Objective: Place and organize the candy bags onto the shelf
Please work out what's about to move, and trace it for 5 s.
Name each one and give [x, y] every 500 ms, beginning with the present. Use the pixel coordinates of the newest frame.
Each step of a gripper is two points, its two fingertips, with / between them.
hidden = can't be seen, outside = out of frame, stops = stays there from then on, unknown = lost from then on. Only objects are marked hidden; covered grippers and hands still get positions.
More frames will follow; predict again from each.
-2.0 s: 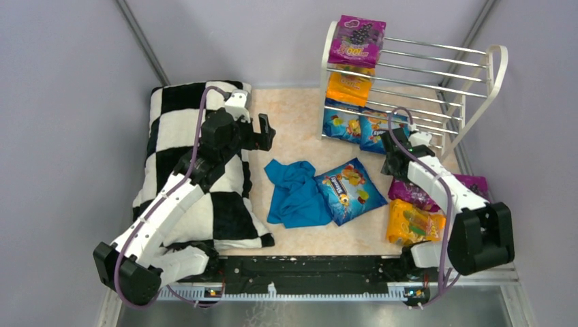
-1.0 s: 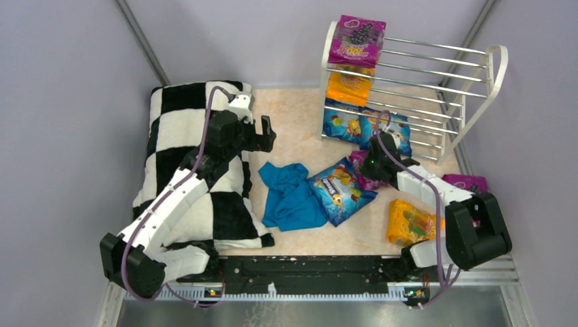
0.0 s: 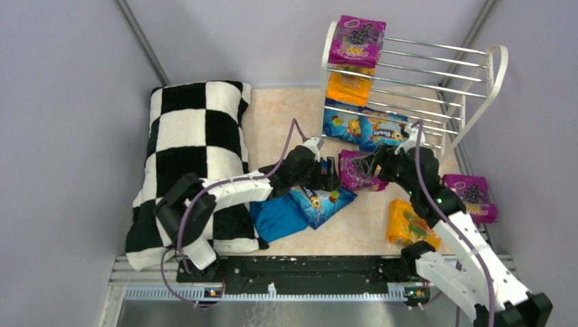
purple grape candy bag: [363, 171] [363, 170] [356, 170] [323, 156] [314, 160] [320, 172] [325, 173] [327, 172] [328, 161] [342, 147] [373, 96]
robot's left gripper: [321, 180]/[341, 183] [341, 172]/[352, 172] [347, 169]/[347, 169] [319, 155]/[319, 155] [296, 158]/[296, 158] [307, 176]/[307, 176] [311, 169]/[311, 169] [310, 162]/[310, 162] [302, 140]/[316, 157] [278, 120]/[304, 133] [262, 116]/[292, 124]
robot's right gripper: [361, 160]/[378, 162] [374, 172]/[390, 171] [367, 178]/[383, 177] [339, 185]/[356, 184] [328, 179]/[336, 174] [332, 178]/[333, 170] [337, 176]/[331, 170] [340, 178]/[336, 175] [340, 167]/[339, 166] [348, 149]/[350, 149] [373, 105]/[376, 104]

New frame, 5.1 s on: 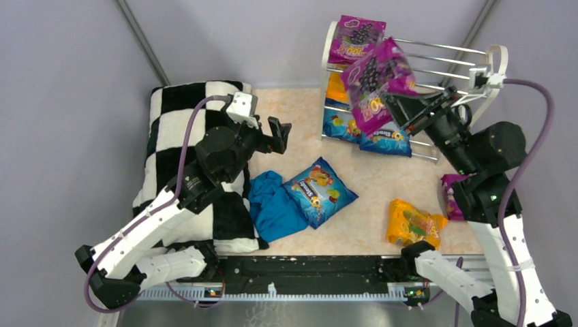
purple grape candy bag: [379, 85] [410, 46] [432, 39] [422, 43] [410, 50] [409, 51] stops
robot's left gripper: [260, 117]/[290, 124] [262, 120]/[291, 129] [262, 123]/[290, 132] [263, 124]/[291, 133] [261, 123]/[289, 132] [262, 123]/[290, 131] [263, 124]/[291, 132] [267, 126]/[294, 135] [306, 155]/[327, 162] [363, 224]/[383, 228] [388, 229]/[402, 229]
robot's right gripper: [383, 91]/[386, 90] [404, 14]/[408, 15] [432, 35]/[434, 37] [423, 44]/[424, 45] [414, 52]/[415, 53] [408, 57]/[408, 59] [402, 54]/[405, 67] [400, 88]/[420, 101] [381, 149]/[405, 151] [386, 145]/[407, 144] [392, 155]/[416, 150]

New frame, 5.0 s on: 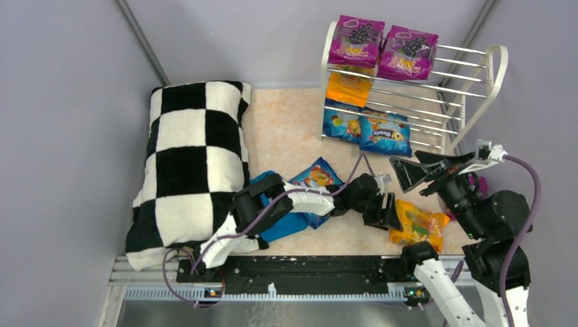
orange candy bag: [418, 226] [414, 220] [370, 191] [332, 171] [322, 153] [325, 147] [330, 154] [333, 178] [337, 186] [352, 194] [354, 185]
robot's left gripper: [388, 228]/[402, 229] [393, 221]/[393, 221] [361, 191]/[361, 191] [324, 175]/[324, 175] [309, 159]/[309, 159] [319, 145]/[319, 145] [323, 161]/[323, 161] [325, 184]/[325, 184] [324, 191]/[324, 191] [335, 187]/[335, 187] [338, 173]/[338, 173]
robot's right gripper: [392, 155]/[416, 149] [388, 154]/[413, 150] [381, 150]/[406, 149] [362, 153]/[384, 154] [338, 161]/[345, 164] [349, 148]/[342, 155] [352, 156]/[351, 157] [353, 185]/[356, 169] [358, 190]/[353, 176] [375, 207]/[357, 191] [369, 204]/[358, 193]

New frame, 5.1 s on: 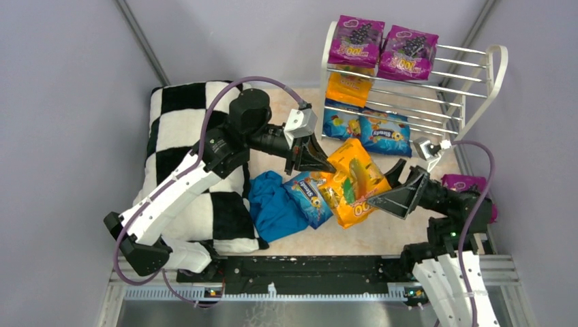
orange candy bag: [354, 182] [351, 174] [350, 157] [348, 153] [350, 149] [382, 136] [401, 116] [411, 103] [399, 95] [395, 93] [393, 92]
robot's left gripper: [336, 169]/[336, 169] [332, 158]/[332, 158] [336, 144]/[336, 144] [327, 134]/[327, 134] [286, 109]/[302, 115] [266, 116]/[287, 120] [264, 118]/[288, 124] [264, 119]/[288, 126] [266, 120]/[290, 127] stops
robot's right gripper: [367, 197]/[359, 186] [365, 188]/[360, 178] [357, 169]/[355, 166] [357, 160]/[356, 160] [359, 154]/[359, 155] [390, 134]/[390, 135] [404, 120]/[405, 122] [412, 106]/[412, 108] [401, 94]/[401, 96] [397, 91]/[397, 93] [393, 90]/[394, 92]

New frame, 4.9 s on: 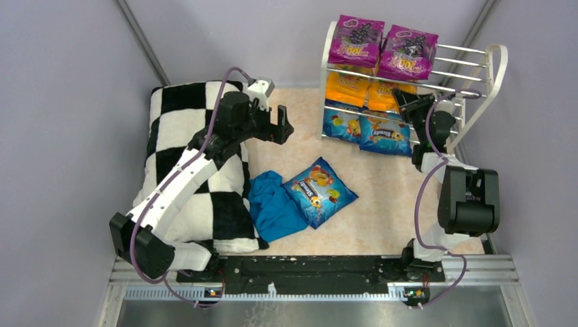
purple grape candy bag: hidden hidden [469, 198] [469, 198] [469, 198] [469, 198] [466, 197] [463, 195] [457, 193] [408, 183] [351, 188]
robot's left gripper: [269, 122]/[292, 129] [270, 122]/[294, 130] [270, 122]/[294, 130] [270, 122]/[294, 131] [270, 123]/[294, 131] [275, 127]/[298, 135] [281, 130]/[303, 138] [283, 132]/[306, 140] [283, 131]/[305, 140] [279, 130]/[302, 138] [277, 130]/[300, 139]
robot's right gripper: [393, 90]/[394, 92] [398, 92]/[401, 101] [403, 100]/[411, 114] [405, 119]/[421, 133] [430, 140]/[457, 154] [431, 172]/[462, 174] [431, 188]/[457, 182] [439, 196]/[458, 193] [440, 188]/[440, 188] [387, 180]/[387, 180] [339, 193]/[340, 193]

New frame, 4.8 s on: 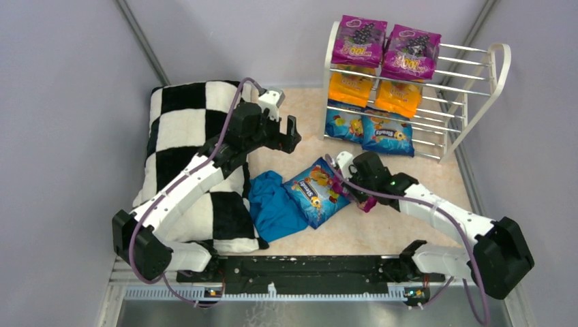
purple grape candy bag: [355, 187] [344, 191] [349, 187] [353, 185] [348, 183] [344, 180] [341, 177] [337, 175] [330, 166] [330, 157] [340, 157]
robot's left gripper: [276, 129]/[300, 137] [282, 148]/[304, 155] [312, 177]/[328, 180] [323, 177]/[339, 178] [327, 172]/[337, 173] [317, 178]/[336, 180] [326, 179]/[341, 179] [333, 179]/[333, 179] [320, 156]/[320, 156] [322, 151]/[322, 151] [337, 149]/[337, 149]
robot's right gripper: [351, 191]/[351, 191] [328, 198]/[337, 187] [351, 177]/[375, 179] [368, 175]/[389, 184] [349, 187]/[363, 192] [351, 187]/[367, 192] [348, 185]/[363, 190] [348, 186]/[363, 190] [348, 175]/[361, 182] [353, 159]/[351, 176] [357, 160]/[348, 183]

